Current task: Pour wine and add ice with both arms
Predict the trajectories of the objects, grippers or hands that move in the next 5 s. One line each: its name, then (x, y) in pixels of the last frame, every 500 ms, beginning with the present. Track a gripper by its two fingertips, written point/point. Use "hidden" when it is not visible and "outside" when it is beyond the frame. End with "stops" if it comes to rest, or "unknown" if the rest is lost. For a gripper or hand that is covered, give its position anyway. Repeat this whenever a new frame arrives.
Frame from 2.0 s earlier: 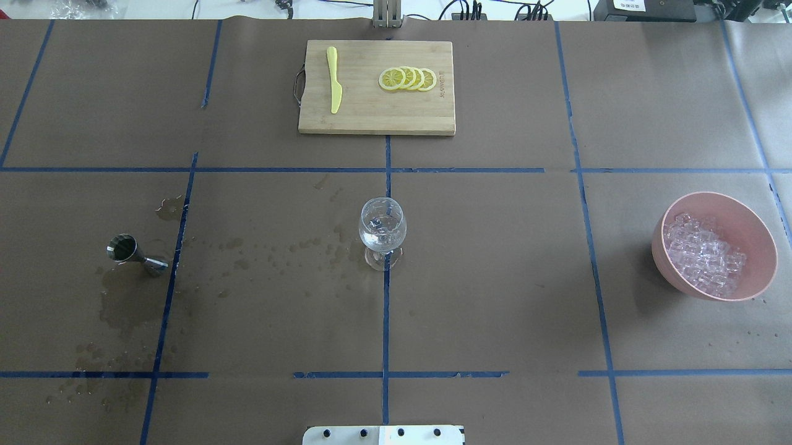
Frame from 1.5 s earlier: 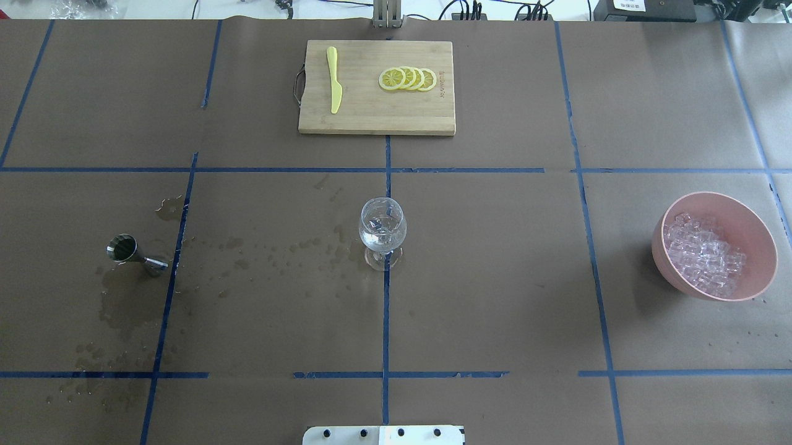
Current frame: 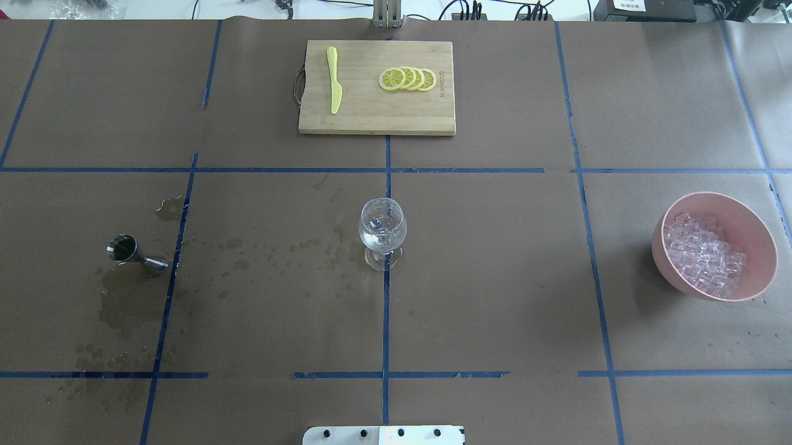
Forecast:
robot's left gripper: outside (26, 120)/(71, 141) (69, 168)/(115, 187) (95, 212)/(143, 227) (107, 239)/(153, 252) (122, 250)/(167, 262) (135, 252)/(169, 261) (138, 247)/(161, 252) (136, 246)/(158, 251) (136, 247)/(157, 252) (142, 245)/(153, 248)

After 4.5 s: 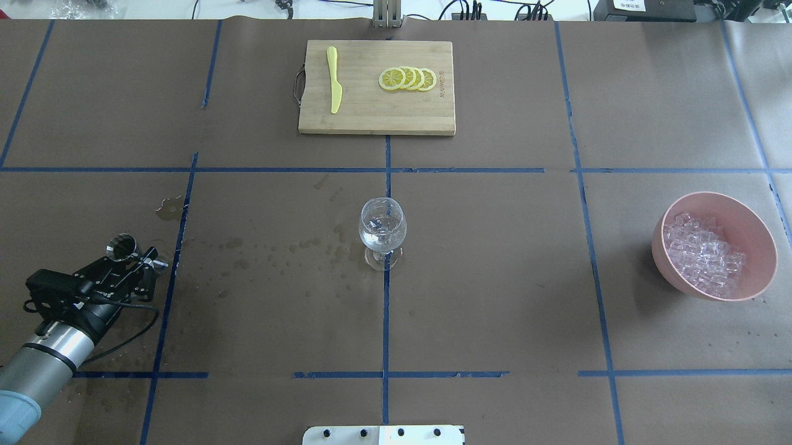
steel jigger: (136, 255) (135, 250) (154, 239) (174, 228) (195, 216) (245, 214) (298, 213) (350, 211) (345, 206) (338, 203) (331, 196)
robot's left gripper: (136, 247)/(157, 252) (142, 246)/(153, 248) (144, 237)/(154, 239) (160, 222)/(171, 227) (216, 202)/(228, 209) (277, 186)/(289, 193) (323, 186)/(335, 193) (341, 195)/(351, 203) (335, 190)/(344, 199) (330, 182)/(337, 190) (328, 177)/(334, 185)

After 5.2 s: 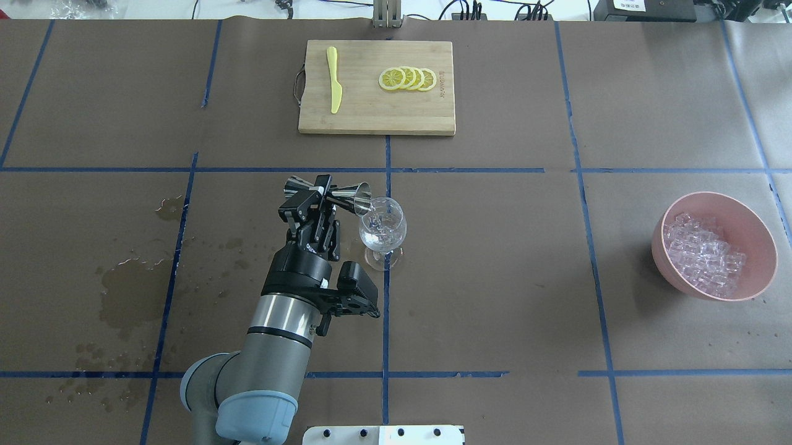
steel jigger: (329, 194) (330, 193) (332, 190) (331, 181) (331, 172) (324, 172) (296, 187) (244, 206) (187, 227) (103, 249) (108, 254)
robot's left gripper: (326, 175)/(331, 184) (330, 172)/(333, 181) (333, 169)/(333, 177) (336, 160)/(338, 168) (325, 144)/(331, 154) (320, 151)/(331, 160) (282, 170)/(294, 178) (227, 194)/(239, 202) (157, 219)/(168, 228) (116, 238)/(126, 246) (125, 250)/(134, 255)

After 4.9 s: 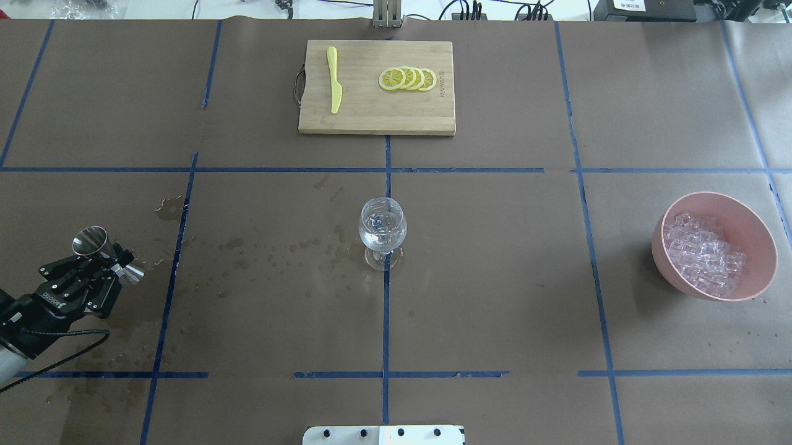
steel jigger: (105, 253) (119, 256) (130, 253) (129, 255) (131, 255) (139, 256) (141, 256) (141, 256) (140, 257) stops
robot's left gripper: (122, 248)/(130, 253) (137, 250)/(146, 254) (141, 248)/(150, 252) (140, 248)/(149, 252) (142, 250)/(151, 254) (152, 249)/(161, 253) (152, 249)/(161, 253) (152, 250)/(161, 254) (150, 250)/(163, 256) (145, 250)/(166, 259) (121, 243)/(163, 259)

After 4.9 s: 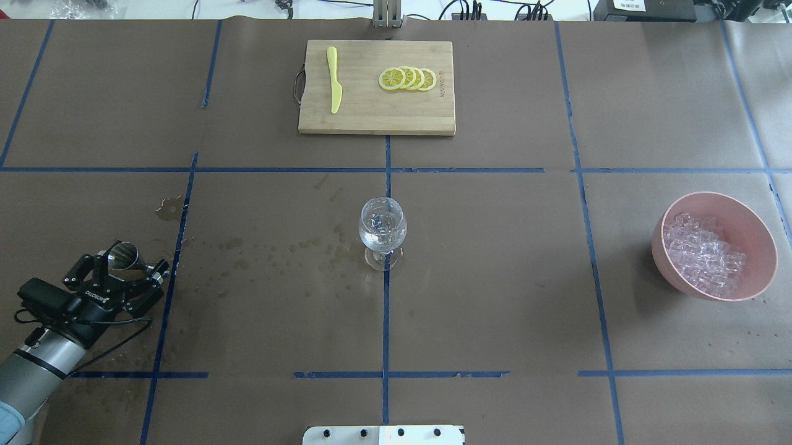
robot's left gripper: (125, 245)/(166, 262) (110, 234)/(153, 249) (97, 220)/(142, 236) (71, 182)/(119, 203) (31, 112)/(84, 139) outside/(41, 96) outside outside outside outside outside

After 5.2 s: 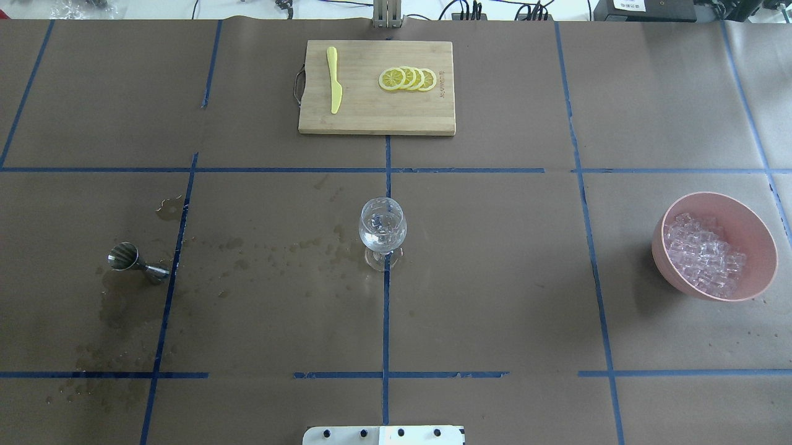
clear ice cube: (699, 255) (699, 255) (699, 255) (699, 255) (699, 255) (700, 247) (681, 217) (595, 182) (473, 180) (382, 190) hidden
robot's right gripper: outside (751, 213)/outside (708, 230)/(753, 227) (697, 241)/(731, 238) (694, 247)/(723, 244) (699, 240)/(712, 239) (682, 210)/(695, 209) (595, 165)/(609, 164) (471, 173)/(487, 172) (384, 188)/(400, 188) (368, 203)/(383, 203)

